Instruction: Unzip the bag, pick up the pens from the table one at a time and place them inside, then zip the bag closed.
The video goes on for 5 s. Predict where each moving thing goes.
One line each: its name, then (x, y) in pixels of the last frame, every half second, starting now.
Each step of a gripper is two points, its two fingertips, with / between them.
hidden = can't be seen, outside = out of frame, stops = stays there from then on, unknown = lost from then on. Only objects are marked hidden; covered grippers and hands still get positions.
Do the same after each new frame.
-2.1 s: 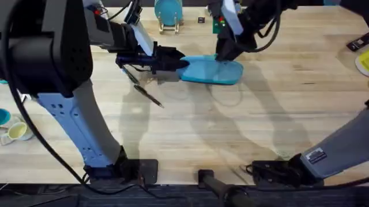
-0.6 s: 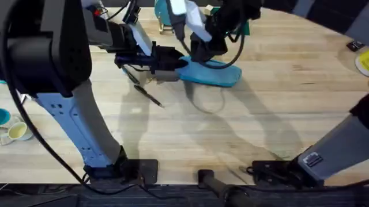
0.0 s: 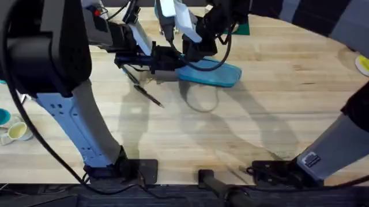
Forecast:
robot's left gripper: (187, 60)/(187, 60) (187, 60)/(187, 60) (188, 60)/(188, 60) (188, 60)/(188, 60) (188, 60)/(188, 60) (187, 53)/(189, 68) (182, 52)/(184, 64) (166, 26)/(172, 45) (148, 21)/(164, 40) (127, 9)/(155, 29) (125, 18)/(154, 36)
robot's right gripper: (182, 57)/(182, 57) (182, 58)/(181, 56) (182, 68)/(180, 42) (189, 66)/(187, 35) (215, 51)/(225, 19) (238, 59)/(252, 21) (253, 69)/(271, 27) (273, 67)/(301, 30) (277, 67)/(307, 33) (274, 76)/(304, 49) (280, 63)/(282, 61)

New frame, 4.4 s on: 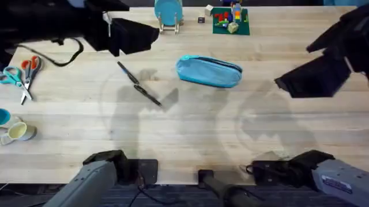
robot's left gripper: (129, 8)/(156, 27) (125, 18)/(154, 36) stops
robot's right gripper: (278, 77)/(307, 48) (274, 68)/(289, 56) (281, 62)/(281, 62) (274, 62)/(274, 62) (267, 54)/(267, 54) (273, 46)/(273, 46) (268, 45)/(268, 45) (254, 60)/(254, 60) (248, 61)/(248, 61) (243, 63)/(243, 63) (238, 68)/(238, 68)

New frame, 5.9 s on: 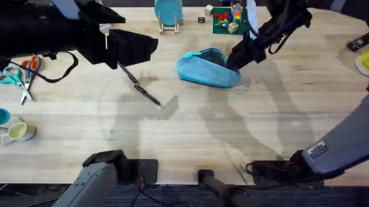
robot's left gripper: (125, 20)/(154, 38) (125, 20)/(154, 38) (125, 20)/(154, 38) (125, 20)/(154, 38) (125, 20)/(154, 38) (125, 22)/(155, 38) (127, 28)/(155, 42) (115, 52)/(145, 49) (100, 91)/(129, 72) (111, 96)/(139, 76) (129, 97)/(151, 77)
robot's right gripper: (225, 67)/(225, 67) (224, 75)/(226, 60) (222, 72)/(228, 60) (226, 55)/(234, 45) (236, 48)/(246, 33) (248, 43)/(263, 26) (256, 53)/(275, 32) (281, 65)/(315, 49) (290, 64)/(332, 55) (274, 71)/(306, 60) (267, 74)/(294, 60)

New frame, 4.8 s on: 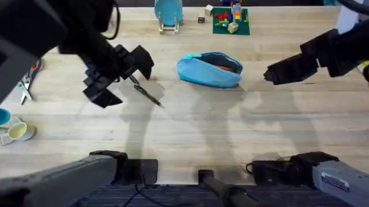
black pen: (149, 96) (149, 96) (149, 96) (149, 96) (149, 96) (147, 97) (144, 94) (141, 75) (152, 62) (172, 57) (193, 53)
robot's left gripper: (121, 99)/(144, 78) (138, 97)/(157, 77) (142, 108)/(159, 89) (142, 110)/(158, 91) (142, 110)/(155, 95) (148, 103)/(148, 103) (147, 102)/(147, 102) (143, 82)/(143, 82) (144, 49)/(144, 49) (167, 50)/(167, 50) (181, 57)/(182, 57)

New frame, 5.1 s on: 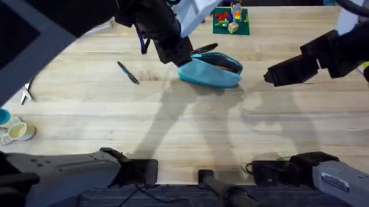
black pen: (197, 52) (214, 45) (225, 46) (225, 50) (221, 57) (219, 62) (217, 71) stops
robot's left gripper: (185, 56)/(185, 56) (204, 46)/(204, 46) (213, 50)/(213, 50) (216, 53)/(216, 53) (215, 60)/(215, 60) (212, 61)/(212, 61) (211, 49)/(213, 73) (212, 43)/(215, 68) (204, 15)/(214, 46) (160, 9)/(188, 32) (113, 33)/(149, 33)

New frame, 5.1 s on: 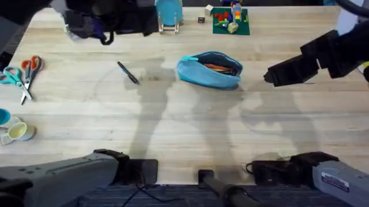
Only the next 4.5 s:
black pen with blue clip: (128, 72) (128, 72) (128, 72) (128, 72) (128, 72) (128, 72) (128, 72) (127, 67) (125, 56) (123, 50)
robot's left gripper: (107, 36)/(142, 32) (86, 57)/(115, 37) (93, 63)/(117, 41) (107, 72)/(129, 55) (116, 75)/(135, 60) (118, 79)/(137, 66) (130, 71)/(130, 71) (130, 70)/(130, 70) (122, 51)/(122, 51) (126, 39)/(126, 39)

